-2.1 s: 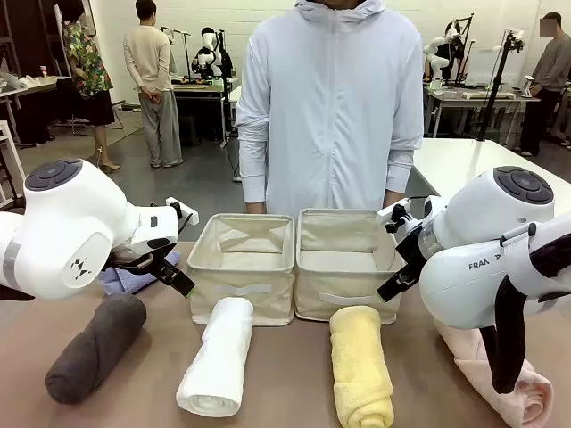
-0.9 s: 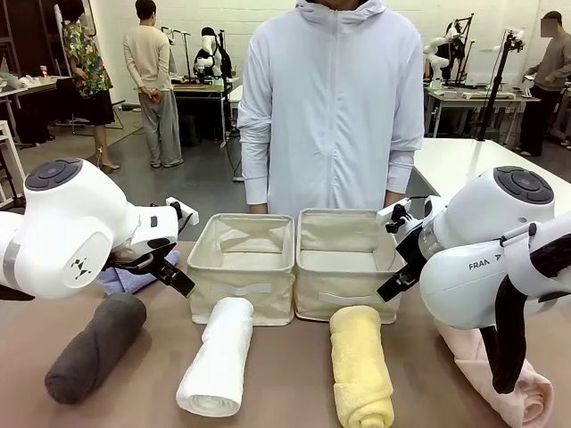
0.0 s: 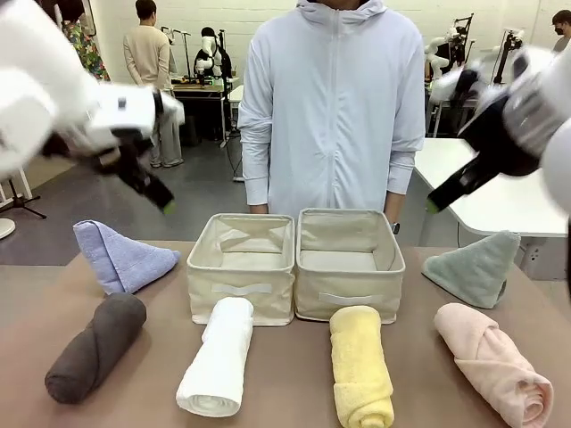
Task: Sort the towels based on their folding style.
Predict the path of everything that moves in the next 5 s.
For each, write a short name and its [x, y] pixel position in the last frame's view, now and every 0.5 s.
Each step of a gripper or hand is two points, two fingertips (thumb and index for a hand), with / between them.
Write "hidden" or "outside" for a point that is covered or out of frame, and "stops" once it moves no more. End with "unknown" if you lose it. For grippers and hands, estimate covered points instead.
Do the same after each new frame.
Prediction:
dark gray rolled towel: [96, 348] [96, 348] [96, 348] [96, 348] [96, 348] [96, 348] [96, 348] [96, 348] [109, 320] [129, 274] [160, 238]
hand on the left: [267, 239]/[261, 253] [267, 239]/[261, 253] [267, 239]/[261, 253] [270, 236]/[264, 251] [276, 230]/[271, 245] [283, 224]/[277, 239] [280, 181]/[279, 197] [199, 241]/[170, 250] [154, 280]/[103, 280] [165, 256]/[112, 248] [187, 237]/[137, 225]
hand on the right: [379, 252]/[384, 267] [379, 252]/[384, 267] [379, 252]/[384, 267] [379, 253]/[384, 267] [379, 253]/[383, 268] [378, 254]/[383, 268] [375, 254]/[379, 268] [370, 251]/[375, 265] stops
robot's left gripper: [171, 215]/[139, 191] [154, 160]/[118, 136] [156, 163]/[120, 138] [117, 149]/[111, 139] [15, 129]/[36, 124] outside/[14, 118] outside/[17, 121] outside/[18, 124] outside/[18, 123] outside/[18, 123] [26, 155]/[34, 146]
robot's right gripper: [467, 186]/[427, 211] [477, 149]/[434, 179] [481, 148]/[437, 177] [499, 153]/[480, 169] [555, 160]/[560, 163] outside outside outside stops

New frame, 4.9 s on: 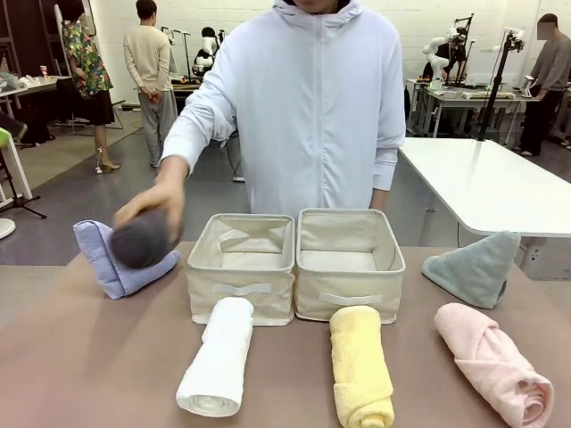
dark gray rolled towel: [145, 237] [220, 239] [295, 241] [339, 248] stops
yellow rolled towel: [361, 368] [361, 368] [361, 368] [361, 368] [361, 368] [361, 368] [361, 368] [361, 368] [361, 368] [361, 368] [362, 355]
blue triangular folded towel: [121, 260] [121, 260] [121, 260] [121, 260] [121, 260] [121, 260] [115, 250] [81, 201] [56, 173] [51, 180] [24, 209]
hand on the left: [174, 237]/[120, 223] [240, 234]/[209, 231] [305, 231]/[299, 239] [343, 236]/[351, 253] [319, 224]/[322, 238] [285, 214]/[281, 225] [243, 238]/[236, 250] [243, 237]/[238, 249] [256, 218]/[256, 233] [310, 215]/[314, 236] [367, 294]/[356, 329]
hand on the right: [367, 250]/[371, 264] [373, 251]/[377, 266] [379, 253]/[383, 267] [382, 254]/[387, 268] [374, 252]/[379, 267] [365, 250]/[369, 264] [357, 244]/[361, 259] [357, 243]/[362, 257] [359, 247]/[364, 262] [366, 248]/[371, 262] [373, 246]/[377, 260]
robot's left gripper: [9, 143]/[25, 134] [60, 199]/[45, 189] [74, 227]/[59, 219] [92, 232]/[78, 224] [100, 246]/[95, 242] [98, 245]/[98, 244] [98, 236]/[96, 234] [14, 155]/[16, 154] [7, 133]/[10, 131] [38, 138]/[41, 136] outside

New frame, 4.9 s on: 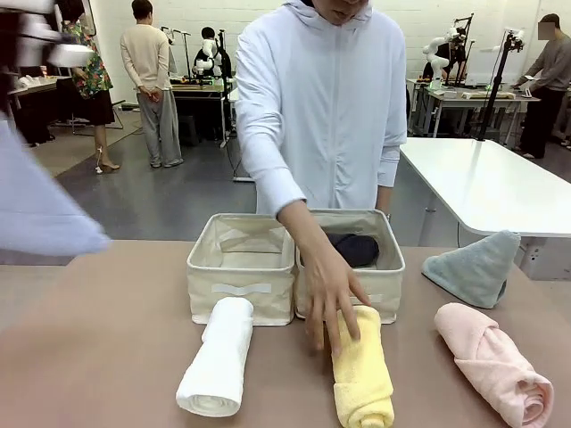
yellow rolled towel: [361, 368] [363, 302] [364, 235] [359, 218] [349, 237] [344, 253] [344, 257] stops
blue triangular folded towel: [27, 203] [15, 233] [3, 263] [54, 181] [169, 187] [199, 192] [214, 204] [226, 217] [237, 230] [231, 254] [226, 261]
hand on the left: [368, 304]/[357, 339] [362, 255]/[355, 289] [356, 206]/[352, 239] [354, 197]/[364, 210] [352, 215]/[362, 229] [348, 237]/[358, 259] [344, 225]/[353, 244] [340, 204]/[347, 219] [335, 183]/[342, 193] [272, 227]/[267, 240] [250, 238]/[245, 251]
hand on the right: [371, 245]/[376, 259] [380, 249]/[384, 263] [388, 253]/[393, 267] [385, 258]/[389, 272] [386, 258]/[391, 272] [385, 258]/[389, 272] [382, 257]/[387, 271] [380, 255]/[384, 270] [377, 254]/[382, 268] [367, 252]/[371, 266] [365, 251]/[369, 266]
robot's left gripper: outside outside outside [9, 136]/[14, 133] [143, 150]/[146, 147] [180, 161]/[182, 158] [178, 157]/[181, 155] [211, 184]/[213, 181] [218, 198]/[221, 194] [215, 233]/[217, 230] [212, 241]/[222, 228]

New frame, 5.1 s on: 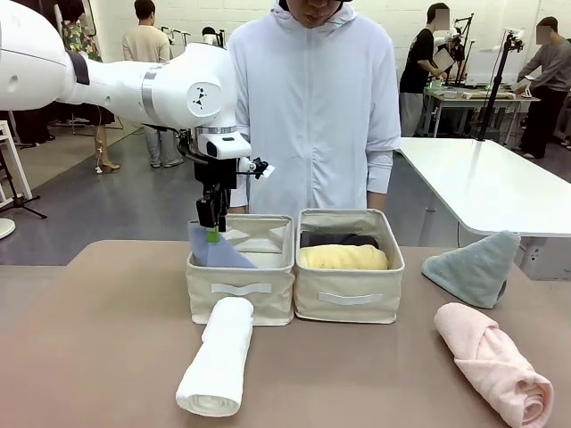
pink rolled towel: [493, 365] [493, 365] [493, 365] [493, 365] [494, 365] [494, 366] [495, 367] [484, 342] [445, 271] [345, 239] [349, 275]
hand on the left: [248, 238]/[243, 251] [254, 237]/[248, 251] [259, 236]/[253, 250] [265, 234]/[259, 248] [268, 232]/[263, 246] [269, 230]/[264, 245] [270, 228]/[265, 243] [269, 229]/[264, 243] stops
hand on the right: [365, 251]/[369, 266] [368, 246]/[373, 260] [371, 240]/[376, 254] [401, 224]/[404, 240] [435, 237]/[446, 254] [450, 302]/[485, 317] [465, 366]/[524, 381] [459, 345]/[523, 368] [410, 255]/[462, 275] [318, 210]/[324, 238] [316, 262]/[324, 274]
robot's left gripper: [214, 241]/[221, 232] [213, 240]/[225, 224] [214, 212]/[228, 194] [86, 90]/[111, 69] [20, 127]/[47, 111] [22, 141]/[48, 128] [14, 142]/[39, 128] stops

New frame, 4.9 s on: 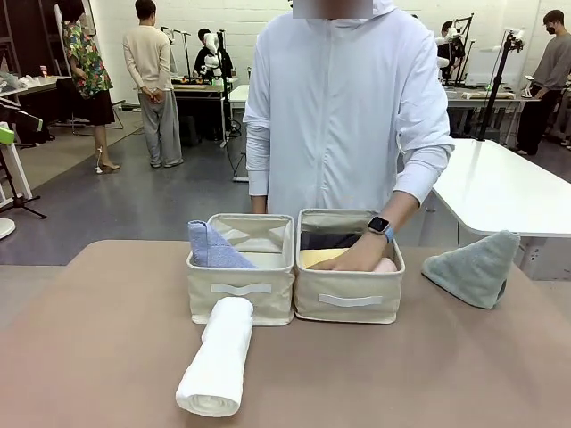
white rolled towel: [218, 358] [218, 358] [218, 358] [218, 358] [218, 358] [218, 358] [218, 358] [218, 358] [218, 358] [242, 326] [283, 271]
green triangular folded towel: [476, 270] [476, 270] [476, 270] [476, 270] [476, 270] [476, 270] [476, 270] [483, 267] [503, 258] [522, 250] [539, 244]
hand on the left: [267, 228]/[261, 243] [260, 233]/[254, 247] [252, 238]/[247, 251] [243, 240]/[237, 253] [243, 240]/[237, 253] [250, 235]/[245, 249] [258, 230]/[252, 245] [265, 249]/[247, 266] [256, 315]/[206, 336] [273, 311]/[222, 332] [308, 260]/[275, 280]
hand on the right: [310, 267]/[319, 279] [336, 238]/[343, 252] [362, 208]/[367, 226] [360, 247]/[364, 261] [360, 248]/[364, 262] [366, 250]/[370, 264] [372, 252]/[377, 266] [378, 251]/[382, 265] [380, 244]/[384, 258] stops
robot's right gripper: outside outside [539, 211]/[526, 236] [517, 229]/[502, 247] [515, 235]/[500, 252] [511, 235]/[496, 253] [491, 253]/[489, 256] [493, 254]/[492, 256] [509, 243]/[507, 248] [534, 203]/[533, 211] [465, 191]/[463, 198]

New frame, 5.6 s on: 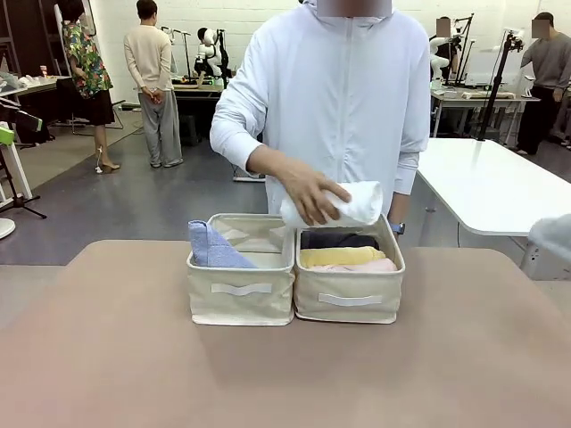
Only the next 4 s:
white rolled towel: [333, 205] [337, 217] [341, 228] [344, 237] stops
green triangular folded towel: [560, 236] [554, 225] [548, 213] [525, 198] [457, 170] [447, 166] [379, 159] [292, 157] [263, 185]
hand on the left: [349, 199]/[338, 218] [355, 207]/[345, 225] [362, 216]/[353, 233] [352, 221]/[344, 236] [286, 218]/[280, 231] [256, 234]/[250, 249] [261, 237]/[256, 252] [264, 236]/[259, 251] outside
hand on the right: [383, 252]/[387, 267] [382, 252]/[386, 266] [381, 252]/[385, 266] [378, 251]/[383, 266] [370, 250]/[375, 264] [368, 248]/[372, 263] [374, 250]/[378, 264] [374, 249]/[378, 263] [381, 250]/[386, 265]
robot's right gripper: outside outside outside outside [466, 132]/[469, 139] [476, 126]/[478, 133] [384, 116]/[386, 123] [300, 120]/[300, 125] [269, 155]/[270, 160]

